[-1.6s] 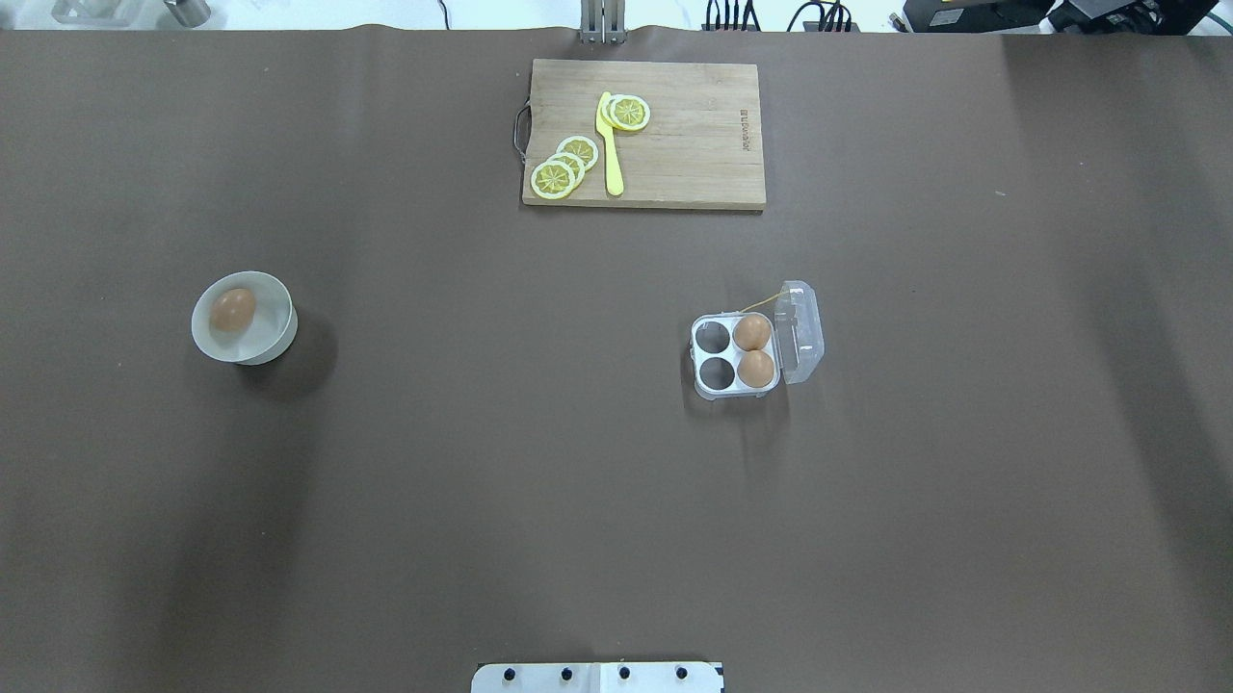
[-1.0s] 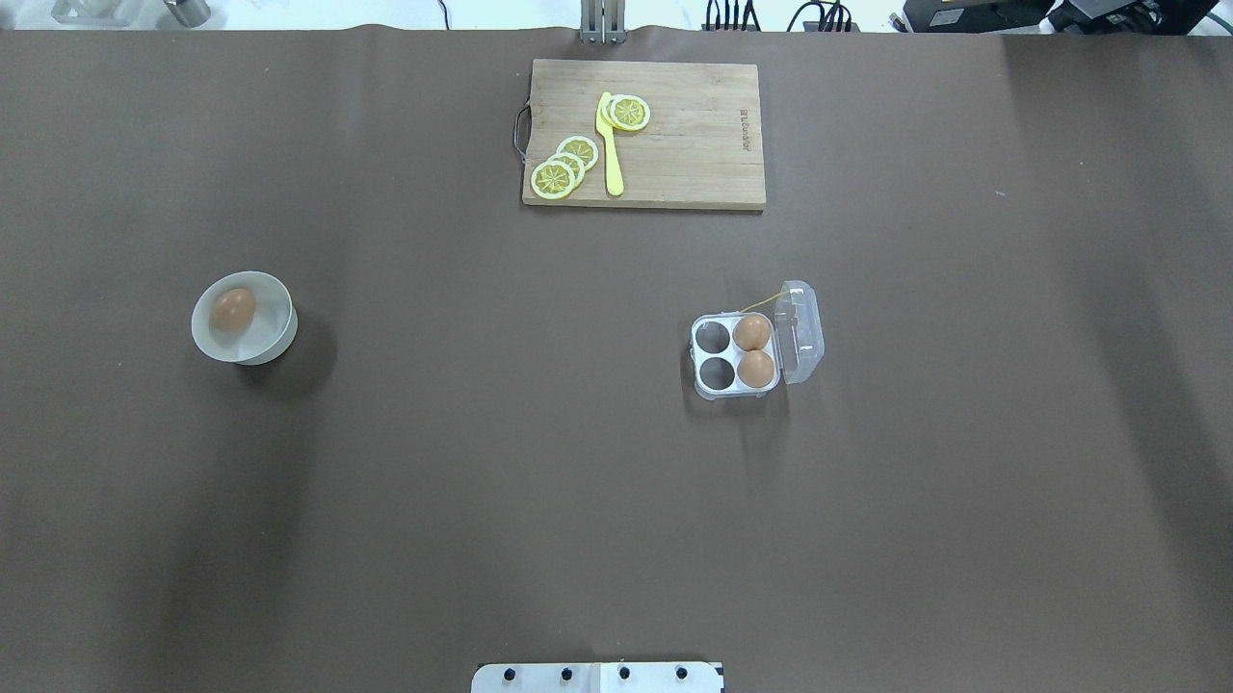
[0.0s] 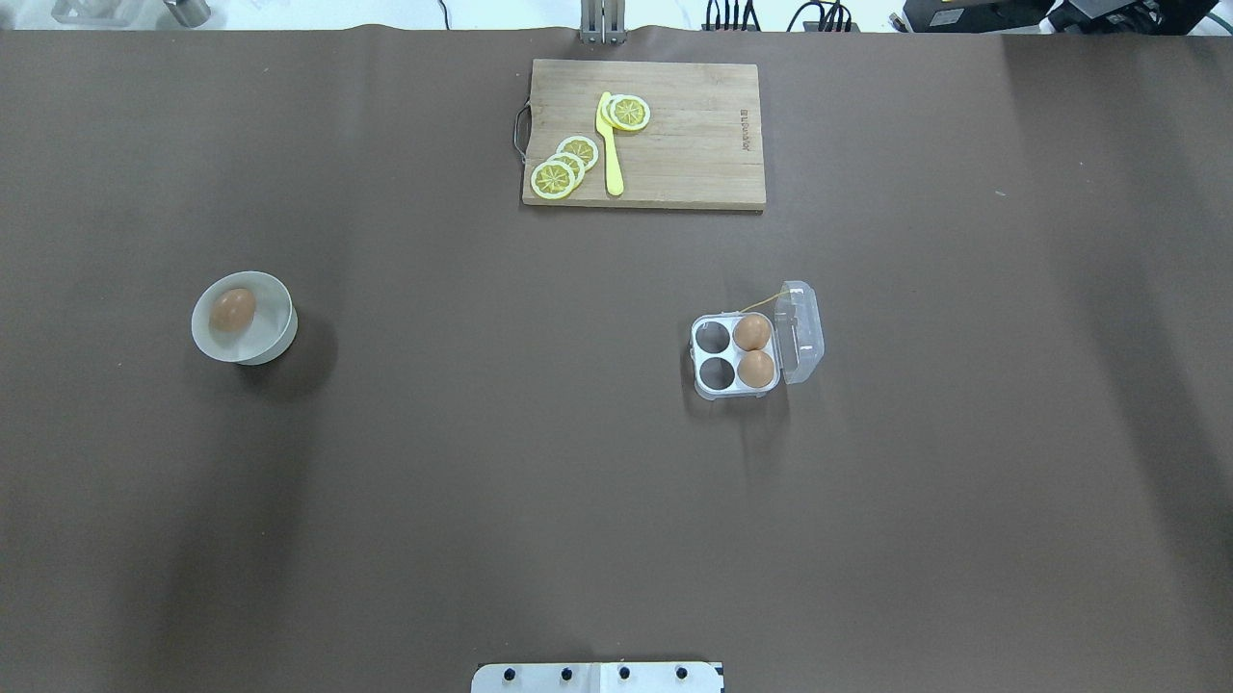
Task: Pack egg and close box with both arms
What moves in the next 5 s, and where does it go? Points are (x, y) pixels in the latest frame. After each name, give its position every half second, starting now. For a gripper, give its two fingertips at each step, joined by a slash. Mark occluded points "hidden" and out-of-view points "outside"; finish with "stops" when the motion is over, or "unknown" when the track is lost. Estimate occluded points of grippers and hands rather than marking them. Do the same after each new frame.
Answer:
robot's left gripper: outside outside outside outside outside outside outside/(51, 217) (126, 217)/(195, 221) (176, 239)/(241, 248) (194, 259)/(253, 270) (203, 281)/(261, 294)

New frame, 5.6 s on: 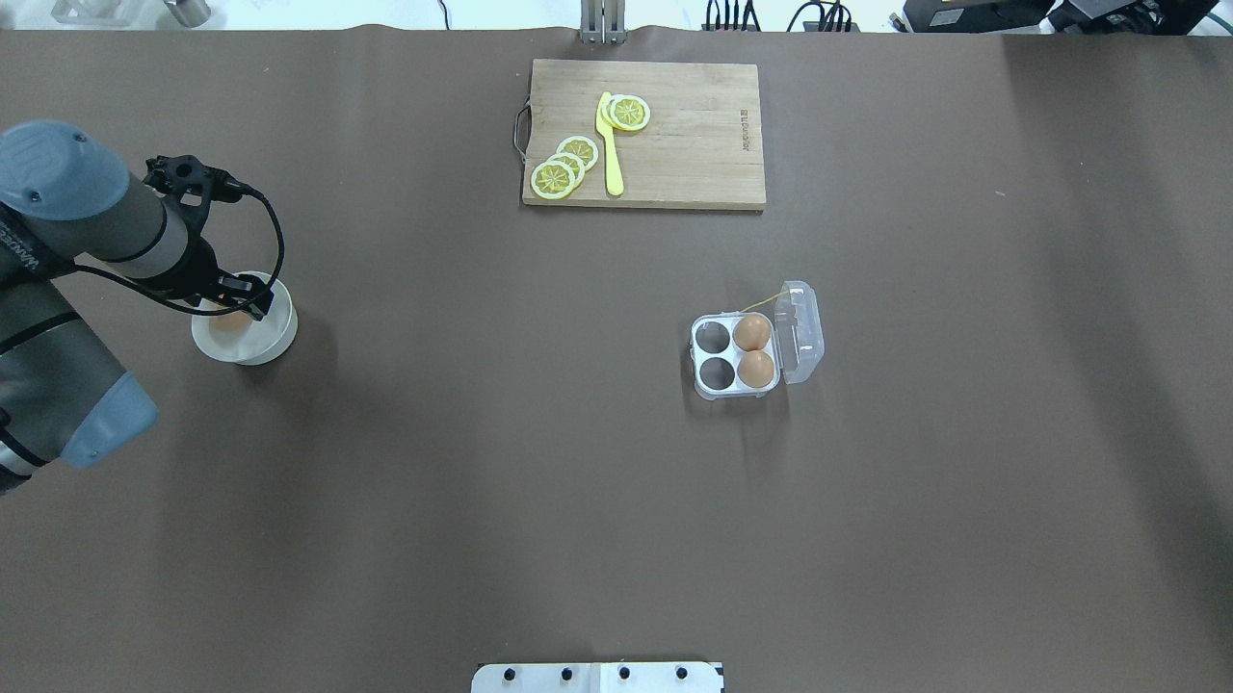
robot's left gripper: (202, 298)/(260, 312) (213, 314)/(271, 329) (200, 322)/(256, 338) (203, 322)/(258, 340) (209, 319)/(263, 337) (201, 319)/(256, 336) (209, 314)/(263, 332) (208, 312)/(263, 329) (209, 306)/(264, 323) (215, 298)/(269, 316) (215, 296)/(267, 312)

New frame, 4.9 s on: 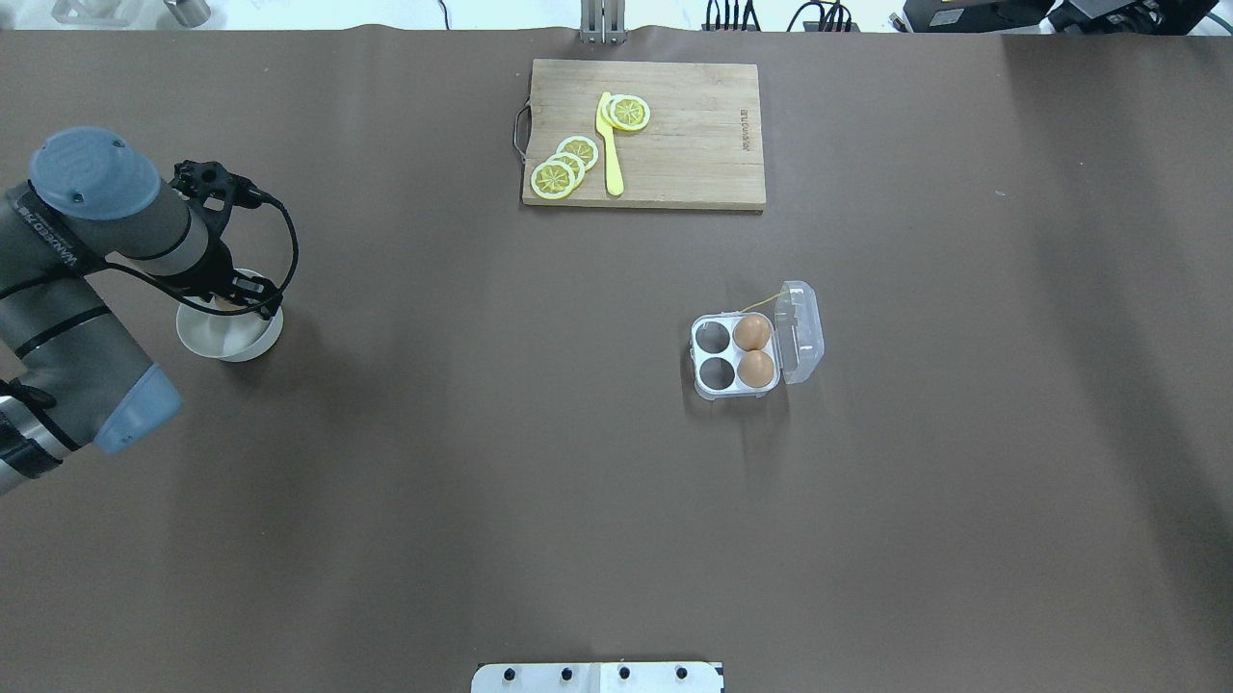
brown egg: (235, 295) (235, 295) (235, 295) (235, 294) (237, 293) (221, 299) (200, 309) (235, 270) (352, 245) (494, 266) (595, 284)
robot's left gripper: (214, 296)/(267, 312) (216, 295)/(267, 311) (218, 295)/(269, 311) (218, 297)/(269, 312) (223, 296)/(266, 309) (211, 297)/(254, 311) (184, 312)/(229, 326) (218, 274)/(263, 286) (340, 249)/(387, 252) (475, 275)/(519, 271) (578, 300)/(621, 292)

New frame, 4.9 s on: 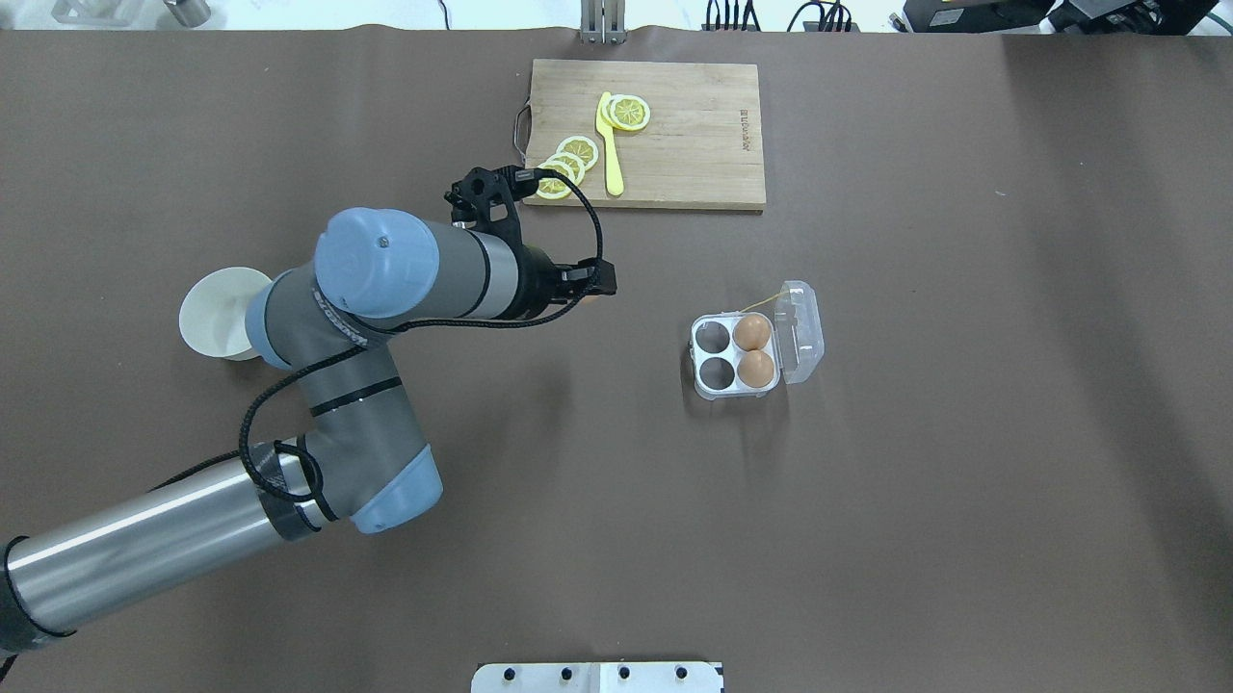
brown egg: (584, 279) (654, 306) (704, 314) (721, 314) (726, 319) (724, 325) (723, 331) (721, 345) (720, 361) (719, 372) (719, 372)
robot's left gripper: (565, 294)/(608, 286) (637, 320)/(682, 313) (685, 323)/(730, 316) (698, 324)/(744, 318) (703, 328)/(749, 322) (701, 331)/(746, 326) (699, 343)/(743, 338) (688, 349)/(747, 343) (680, 348)/(748, 340) (653, 317)/(721, 308) (521, 294)/(586, 285)

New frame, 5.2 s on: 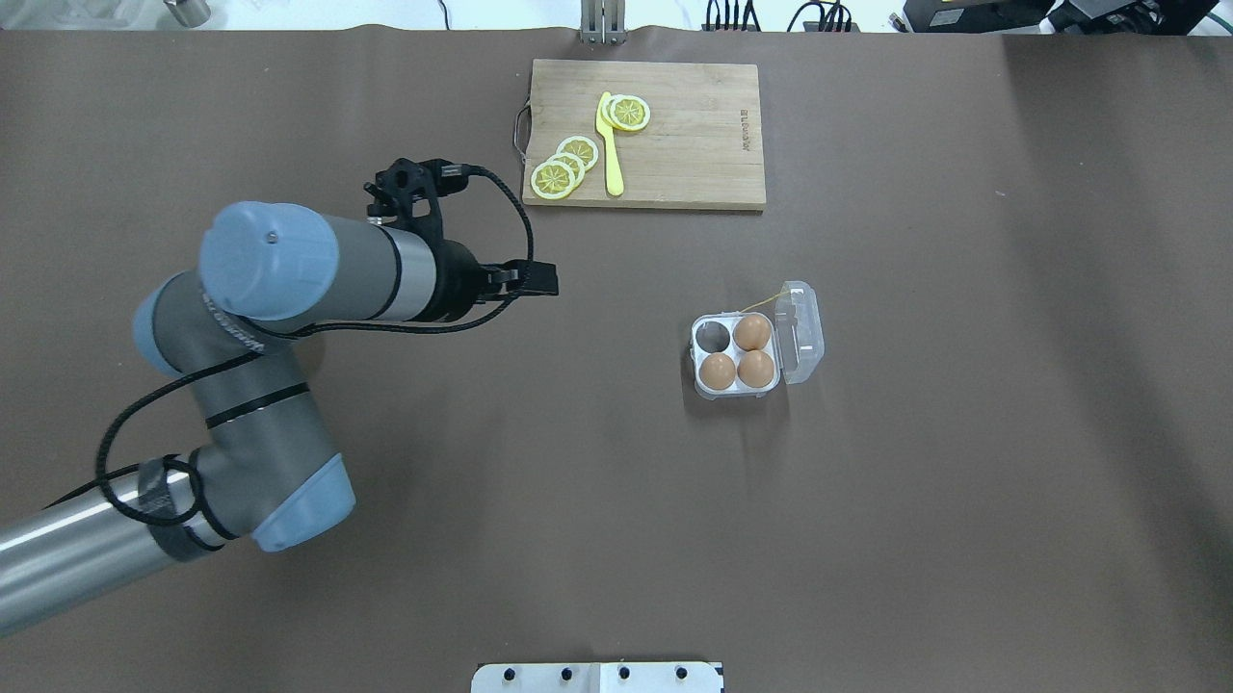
robot's left gripper: (471, 294)/(538, 287) (383, 298)/(449, 289) (237, 271)/(301, 261) (132, 255)/(194, 247) (114, 260)/(176, 254) stops
robot's right gripper: outside outside (1229, 237)/outside (1142, 245)/(1170, 247) (1078, 246)/(1078, 246) (976, 259)/(976, 259) (929, 281)/(929, 281) (889, 305)/(889, 305) (843, 310)/(843, 310) (739, 289)/(739, 289) (658, 295)/(658, 295)

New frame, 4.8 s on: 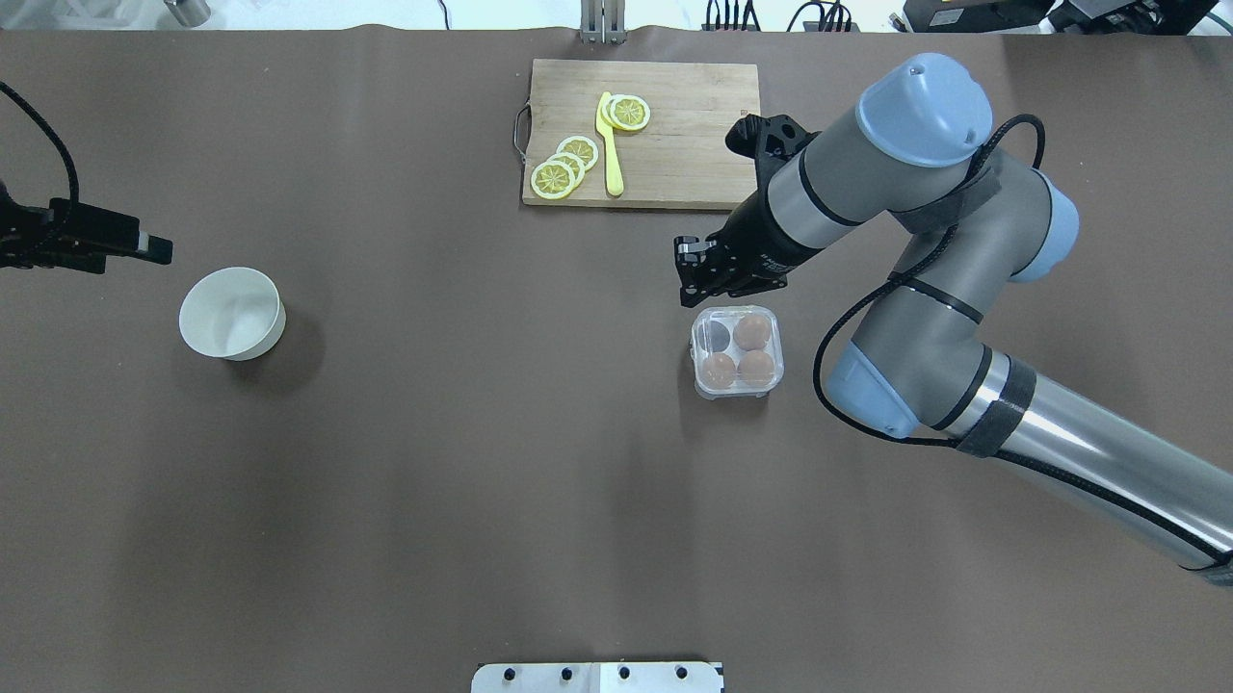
robot's left gripper: (107, 262)/(169, 254) (101, 261)/(164, 253) (63, 275)/(127, 264) outside/(25, 232) outside outside outside outside outside outside outside
robot's right gripper: (689, 294)/(689, 294) (642, 291)/(642, 291) (697, 222)/(739, 236) (866, 160)/(939, 172) (1082, 169)/(1162, 151) outside outside outside stops

